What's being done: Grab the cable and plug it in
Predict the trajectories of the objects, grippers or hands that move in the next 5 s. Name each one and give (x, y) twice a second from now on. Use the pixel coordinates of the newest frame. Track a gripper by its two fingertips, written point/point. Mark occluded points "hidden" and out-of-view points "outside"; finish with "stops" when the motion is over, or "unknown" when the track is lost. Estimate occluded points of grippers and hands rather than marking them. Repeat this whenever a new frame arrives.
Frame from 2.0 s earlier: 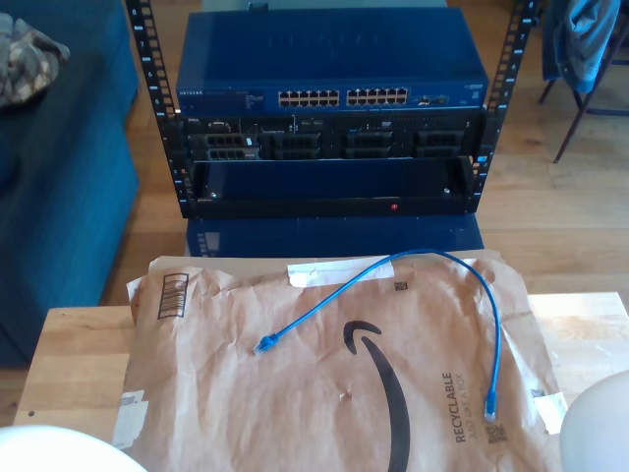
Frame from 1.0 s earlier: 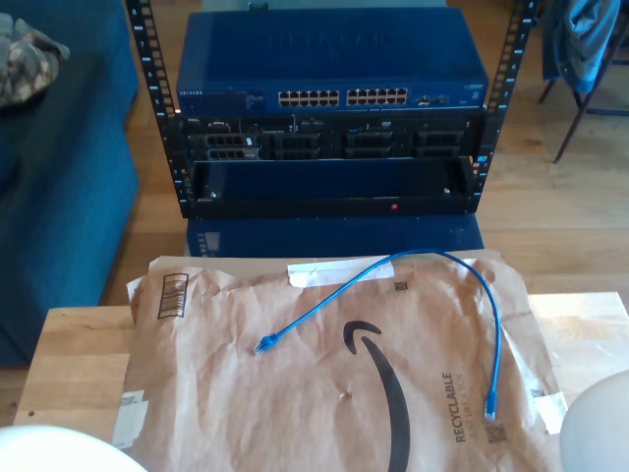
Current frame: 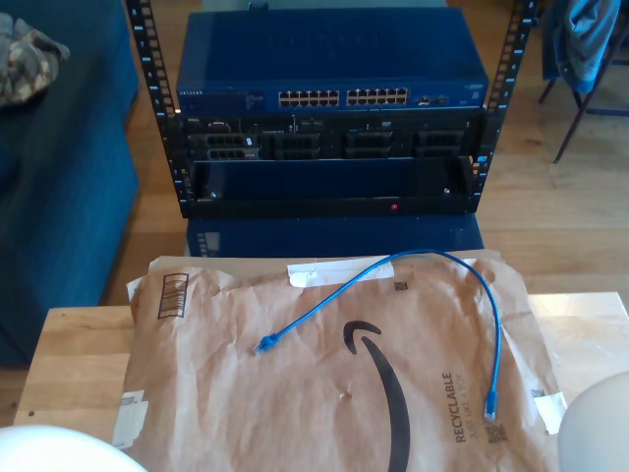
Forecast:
robot's left gripper: outside outside outside outside outside/(20, 377) (44, 374)/(63, 309) (74, 359)/(89, 299) (77, 364)/(92, 306) stops
robot's right gripper: outside outside outside outside (589, 291)/(625, 352) (434, 181)/(467, 238) (317, 187)/(347, 237) (278, 289)/(308, 336) (272, 316)/(300, 361) (274, 322)/(295, 358) (276, 329)/(290, 351)

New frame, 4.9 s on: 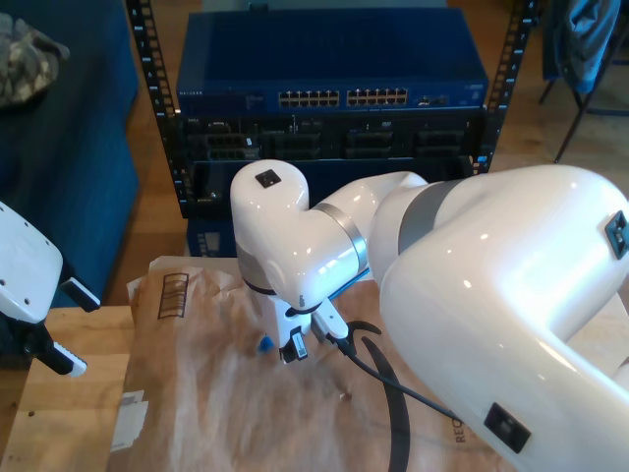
blue ethernet cable: (403, 313) (403, 314) (468, 324) (523, 332) (511, 321) (484, 292) (475, 257) (466, 222) (461, 236) (455, 237) (448, 242)
robot's left gripper: (77, 365)/(92, 307) (78, 367)/(93, 310) (127, 332)/(137, 276) (237, 238)/(244, 176) (291, 151)/(299, 81) (343, 96)/(356, 18) (368, 63)/outside (365, 70)/outside (366, 68)/outside (368, 66)/(380, 4) (369, 67)/(379, 16)
robot's right gripper: (274, 327)/(289, 353) (279, 333)/(285, 343) (319, 303)/(322, 311) (459, 246)/(460, 255) (430, 190)/(430, 199) (433, 162)/(432, 171) (429, 131)/(428, 141) (435, 44)/(434, 55) (428, 41)/(426, 52) (423, 46)/(422, 56) (412, 53)/(411, 63)

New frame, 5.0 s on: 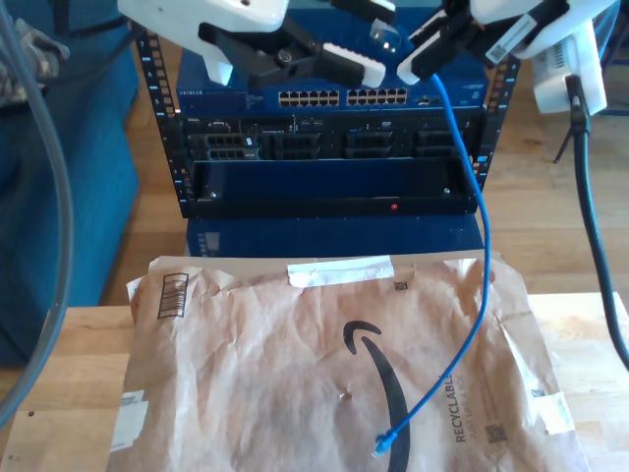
blue ethernet cable: (448, 242) (446, 245) (444, 247) (443, 246) (432, 246) (440, 261) (432, 256) (429, 253) (424, 252) (419, 251) (414, 251)
robot's left gripper: (369, 67)/(379, 16) (372, 58)/(378, 25) (375, 62)/(379, 41) (377, 56)/(378, 47) (366, 65)/(366, 57) (341, 54)/(344, 49) (297, 24)/(304, 24) (286, 19)/(294, 20) (279, 16)/(287, 17) (279, 16)/(288, 17) (272, 10)/(281, 10)
robot's right gripper: (412, 53)/(411, 63) (409, 63)/(408, 74) (407, 63)/(406, 73) (407, 64)/(406, 74) outside/(439, 51) outside/(440, 33) outside/(496, 20) outside/(447, 11) outside/(368, 75) outside/(311, 83) outside/(300, 66)

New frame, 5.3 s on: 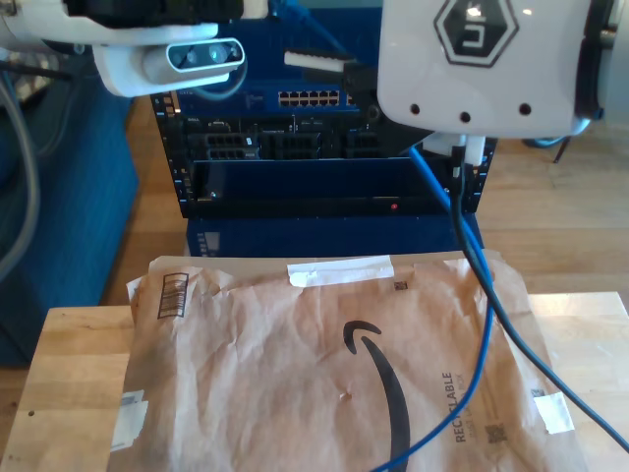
blue ethernet cable: (411, 251) (432, 249) (440, 247) (440, 246) (474, 252) (516, 260) (555, 294) (587, 330) (603, 345) (612, 354) (617, 360)
robot's left gripper: (261, 9)/(271, 9) (260, 11)/(270, 11) (260, 12)/(270, 12) (260, 11)/(270, 11) outside (127, 82)/(154, 76) outside outside outside outside outside
robot's right gripper: outside/(305, 48) outside/(303, 39) outside/(301, 32) outside/(298, 25) outside/(297, 17) (348, 18)/(347, 31) (474, 111)/(472, 121) (524, 143)/(521, 152) (536, 177)/(534, 185) (558, 189)/(556, 197) (562, 202)/(560, 210)

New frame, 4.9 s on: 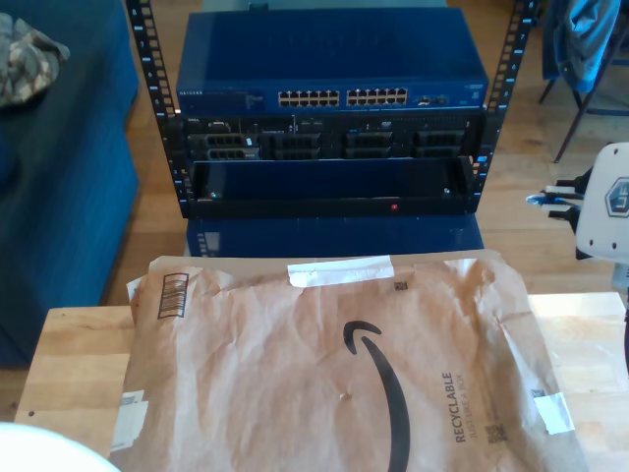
blue ethernet cable: (617, 360) (615, 359) (612, 358) (602, 358) (588, 357) (558, 356) (521, 358) (493, 336) (465, 314) (442, 295) (442, 286)
robot's right gripper: (560, 201)/(558, 209) (589, 222)/(587, 230) (565, 191)/(562, 199) (554, 210)/(552, 218) (520, 202)/(519, 211) (462, 209)/(462, 217) (417, 205)/(417, 213) (396, 166)/(396, 173) (399, 163)/(398, 170) (372, 122)/(372, 128) (384, 118)/(383, 124)

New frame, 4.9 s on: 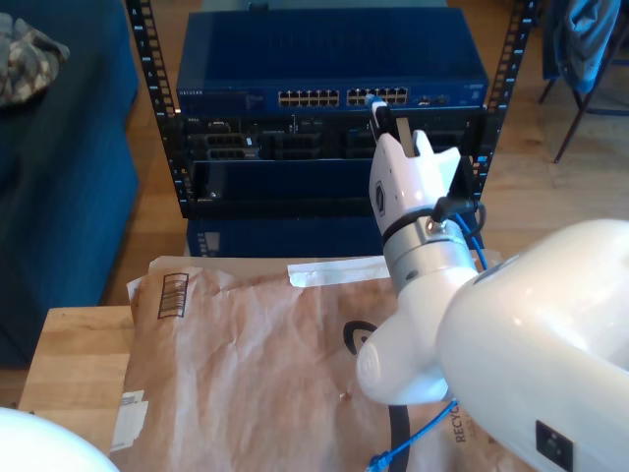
blue ethernet cable: (442, 287) (442, 284) (435, 280) (435, 271) (432, 264) (431, 261) (434, 258) (434, 257) (432, 254) stops
robot's right gripper: (380, 114)/(379, 120) (394, 114)/(393, 119) (400, 117)/(400, 122) (403, 116)/(402, 121) (410, 111)/(409, 116) (406, 112)/(405, 117) (408, 110)/(408, 115) (410, 118)/(409, 123) (405, 108)/(404, 113) stops

